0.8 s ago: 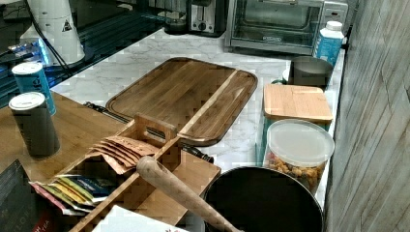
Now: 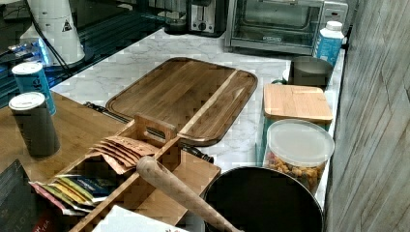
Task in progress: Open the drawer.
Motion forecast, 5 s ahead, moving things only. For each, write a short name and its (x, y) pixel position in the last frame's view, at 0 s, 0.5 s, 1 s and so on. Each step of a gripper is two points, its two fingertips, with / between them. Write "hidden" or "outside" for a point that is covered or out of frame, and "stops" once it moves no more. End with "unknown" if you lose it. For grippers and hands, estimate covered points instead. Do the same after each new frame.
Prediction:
black robot gripper: outside (176, 21)/(211, 26) (175, 46)/(210, 42) (172, 75)/(208, 62) (163, 91)/(198, 77) (154, 106)/(188, 91) (147, 118)/(178, 106) (143, 123)/(178, 112) (139, 127)/(174, 116) (134, 130)/(171, 120) (130, 134)/(168, 124)

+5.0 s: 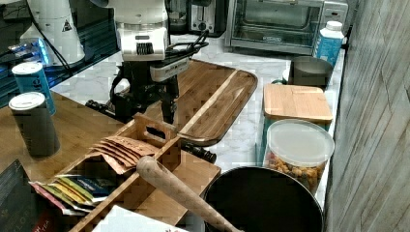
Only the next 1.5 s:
wooden drawer with black handle: (120, 156) (136, 143) (152, 130) (165, 119)
black robot gripper: (130, 134)/(168, 124) (148, 121)/(182, 113) (165, 108)/(196, 103) (179, 98)/(208, 95)

